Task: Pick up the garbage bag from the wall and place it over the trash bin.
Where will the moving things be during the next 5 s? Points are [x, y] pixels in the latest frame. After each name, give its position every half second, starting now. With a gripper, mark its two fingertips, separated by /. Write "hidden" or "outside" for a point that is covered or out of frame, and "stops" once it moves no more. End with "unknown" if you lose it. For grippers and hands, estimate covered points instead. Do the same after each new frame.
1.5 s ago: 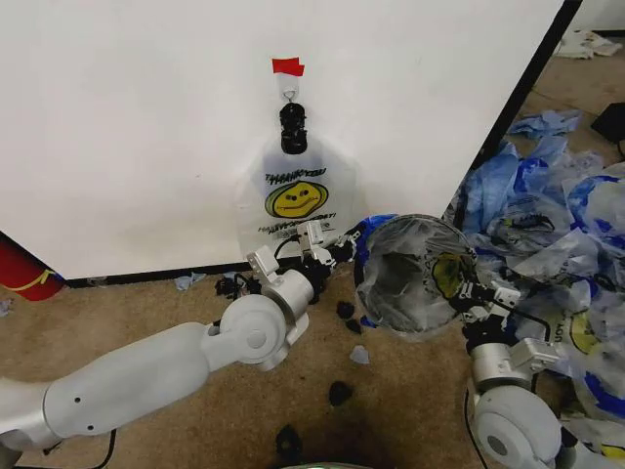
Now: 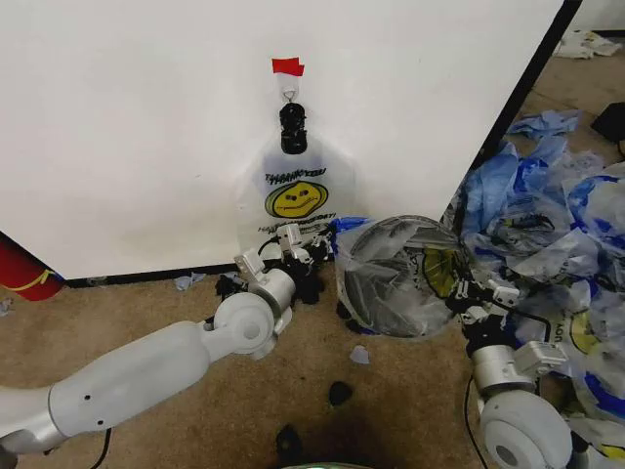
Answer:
black mesh trash bin: [403, 278] [402, 279] [401, 281] [399, 287] [380, 297] [350, 309] [340, 308] [330, 308] [324, 306] [319, 305] [319, 305]
translucent smiley garbage bag with blue handles: [401, 278] [399, 279] [398, 281] [395, 288] [376, 300] [349, 314] [339, 314] [329, 315] [323, 313] [318, 311] [318, 311]
robot's left gripper: [334, 226]/[334, 226] [329, 225]/[331, 224] [315, 244]/[332, 239] [277, 252]/[306, 244] [277, 247]/[311, 239] [290, 259]/[326, 255] [288, 261]/[322, 255] [286, 263]/[320, 256] [288, 267]/[322, 260] [287, 272]/[321, 265] [283, 272]/[317, 265]
robot's right gripper: [459, 258]/[459, 257] [458, 258]/[458, 258] [452, 265]/[452, 265] [452, 276]/[452, 276] [422, 303]/[422, 303] [393, 307]/[393, 307] [377, 313]/[376, 313] [377, 317]/[369, 312] [400, 301]/[376, 287] [397, 304]/[370, 289] [388, 283]/[366, 276]

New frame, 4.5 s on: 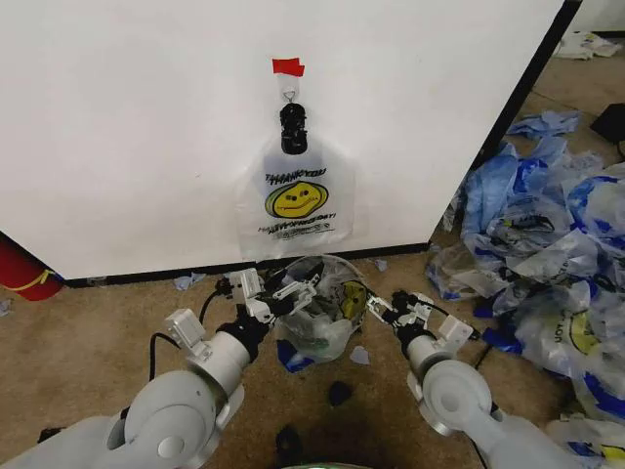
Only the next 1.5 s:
robot's left gripper: [287, 272]/[321, 265] [283, 272]/[317, 265] [238, 222]/[279, 221] [169, 222]/[214, 214]
robot's right gripper: [397, 304]/[370, 289] [388, 283]/[366, 276] [449, 208]/[411, 219] [533, 222]/[484, 220]

